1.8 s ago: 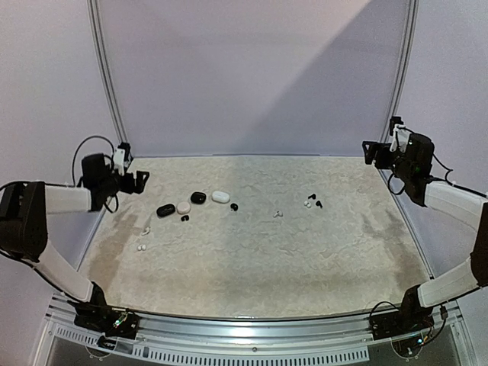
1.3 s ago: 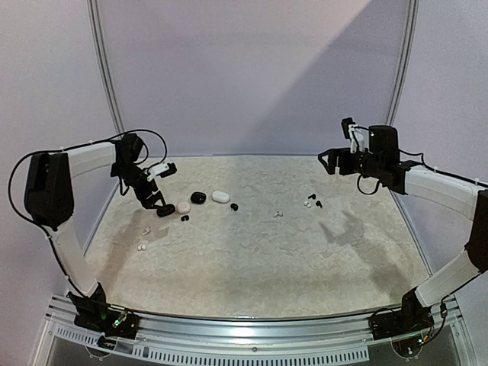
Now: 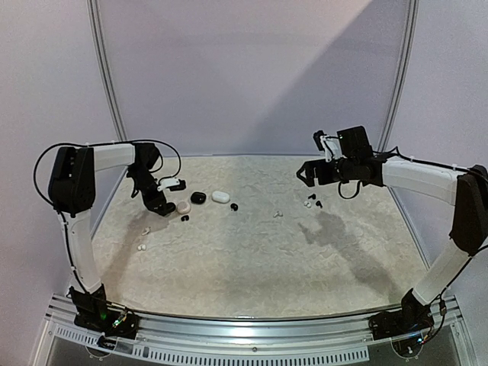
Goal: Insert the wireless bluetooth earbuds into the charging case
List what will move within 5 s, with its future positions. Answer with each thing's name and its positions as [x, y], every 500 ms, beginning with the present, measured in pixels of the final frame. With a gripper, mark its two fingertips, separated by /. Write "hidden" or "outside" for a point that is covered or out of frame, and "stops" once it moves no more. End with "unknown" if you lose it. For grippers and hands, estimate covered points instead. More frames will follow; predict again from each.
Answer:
black oval charging case: [165, 210] [153, 170] [169, 207] [180, 204] [183, 204] [204, 198] [262, 181] [268, 186] [272, 189] [276, 192] [282, 194]
black clip earbud: [185, 218] [185, 218] [185, 218] [185, 218] [185, 218] [185, 218] [185, 218] [185, 218] [196, 221] [207, 224] [222, 229]
robot's left gripper: [163, 206]/[165, 213] [162, 158]/[164, 172] [183, 185]/[181, 200] [189, 183]/[188, 198] [190, 184]/[190, 199] [193, 173]/[195, 210] [166, 184]/[183, 192] [171, 222]/[191, 223] [177, 217]/[190, 218] [183, 217]/[189, 217] [222, 229]/[228, 232]
robot's right gripper: [297, 175]/[319, 170] [256, 151]/[272, 153] [203, 174]/[213, 175] [195, 187]/[200, 189] [196, 191]/[199, 192] [212, 195]/[215, 196] [265, 178]/[269, 181] [268, 184]/[272, 186] [269, 187]/[273, 189] [270, 188]/[275, 190] [282, 192]/[287, 193]

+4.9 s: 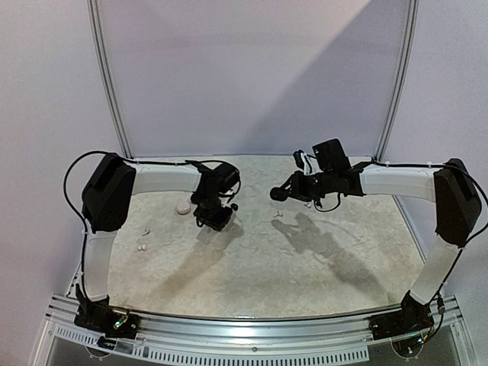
black oval charging case: [280, 194] [298, 197] [298, 194] [297, 196] [296, 198] [296, 198] [299, 199] [302, 197] [302, 196] [301, 198] [300, 201]
black clip earbud: [217, 226] [255, 245] [246, 236] [246, 234] stops
black clip earbud: [234, 207] hidden hidden hidden [234, 207] [236, 208] [248, 216] [266, 228] [270, 233] stops
robot's left gripper: [216, 227]/[221, 229] [246, 238]/[259, 247] [236, 224]/[253, 238] [229, 189]/[247, 200] [231, 201]/[243, 207] [234, 206]/[243, 210] [244, 214]/[252, 217] [264, 229]/[274, 232] [258, 225]/[275, 235] [239, 217]/[252, 227] [244, 222]/[251, 227]
robot's right gripper: [279, 192]/[284, 193] [297, 196]/[303, 197] [298, 193]/[303, 194] [296, 193]/[301, 194] [295, 196]/[301, 197] [295, 197]/[301, 197] [299, 198]/[305, 198] [302, 195]/[307, 196] [302, 195]/[307, 195] [300, 196]/[306, 196] [299, 199]/[304, 200]

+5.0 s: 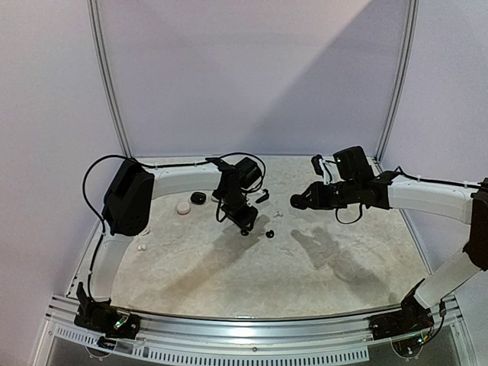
black oval charging case: [300, 201] [300, 201] [300, 201] [302, 202] [307, 202] stops
black clip earbud: [245, 232] [246, 239] [245, 253] [241, 269] stops
robot's left gripper: [244, 224]/[251, 228] [249, 230]/[251, 232] [249, 258]/[249, 261] [247, 261]/[239, 273] [267, 241]/[264, 251] [275, 236]/[274, 244] [273, 233]/[272, 240] [270, 227]/[270, 234] [268, 221]/[268, 228] [263, 217]/[263, 222] [263, 217]/[263, 220]
robot's right gripper: [299, 200]/[305, 200] [299, 200]/[305, 200] [299, 200]/[305, 200] [299, 200]/[305, 201] [305, 201]/[311, 202] stops

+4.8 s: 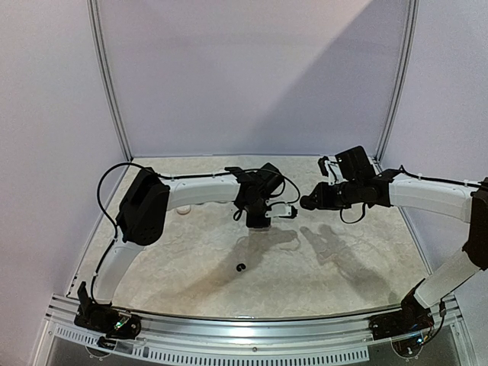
black oval charging case: [309, 202] [308, 202] [307, 202] [308, 202] [308, 200] [283, 184] [249, 180] [218, 184] [193, 190] [180, 206] [168, 219]
robot's left gripper: [263, 217]/[263, 220] [263, 227]/[263, 230] [272, 257]/[272, 258] [269, 253]/[270, 262] [262, 244]/[264, 258] [195, 186]/[203, 200] [166, 194]/[177, 207] [127, 192]/[139, 197] [159, 210]/[165, 235] [160, 217]/[161, 240] [160, 221]/[161, 238]
robot's right gripper: [308, 200]/[313, 201] [307, 200]/[313, 200] [307, 200]/[312, 200] [307, 201]/[313, 202] [308, 200]/[313, 200] [288, 179]/[293, 177] [259, 175]/[262, 171] [219, 179]/[221, 173] [196, 197]/[196, 190] [183, 214]/[182, 207] [175, 222]/[174, 215]

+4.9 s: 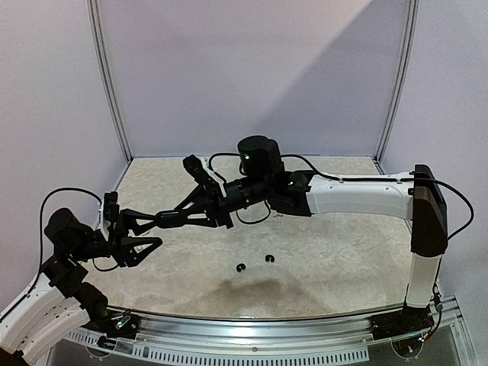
robot's left gripper: [160, 219]/[161, 239] [160, 221]/[161, 236] [160, 220]/[161, 234] [160, 222]/[161, 229] [160, 220]/[161, 226] [162, 222]/[163, 229] [164, 227]/[165, 235] [166, 233]/[167, 241] [168, 226]/[169, 233] [166, 220]/[168, 226] [163, 218]/[166, 223]
robot's right gripper: [177, 222]/[176, 215] [174, 225]/[173, 218] [172, 225]/[171, 218] [172, 224]/[170, 217] [170, 226]/[169, 210] [170, 228]/[171, 209] [171, 228]/[172, 213] [175, 224]/[176, 211] [180, 222]/[182, 205] [206, 182]/[213, 172] [234, 243]/[238, 239]

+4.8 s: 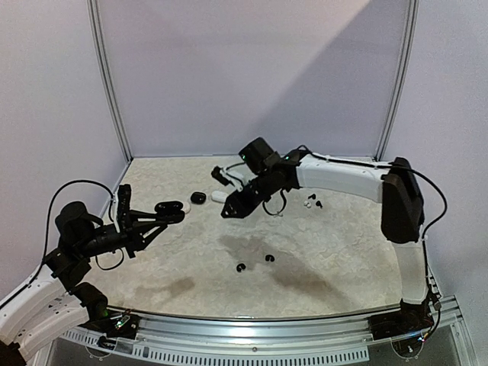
black oval charging case: [169, 213] [169, 213] [169, 213] [169, 213] [169, 213] [169, 215] [174, 222] [182, 231] [188, 232] stops
black clip earbud: [241, 268] [241, 268] [241, 268] [242, 270] [243, 272] [244, 272] [234, 243] [212, 209] [179, 223] hidden hidden
robot's left gripper: [164, 218]/[166, 223] [164, 219]/[166, 224] [163, 219]/[166, 224] [163, 218]/[165, 223] [163, 218]/[165, 223] [163, 219]/[165, 224] [163, 218]/[164, 226] [175, 234]/[175, 243] [180, 232]/[180, 241] stops
robot's right gripper: [223, 217]/[227, 213] [235, 253]/[239, 249] [238, 262]/[241, 257] [241, 267]/[244, 263] [243, 274]/[244, 272] [244, 276]/[244, 276] [232, 231]/[233, 230] [213, 211]/[213, 209] [182, 223]/[182, 222] [179, 226]/[179, 225] [183, 231]/[183, 230]

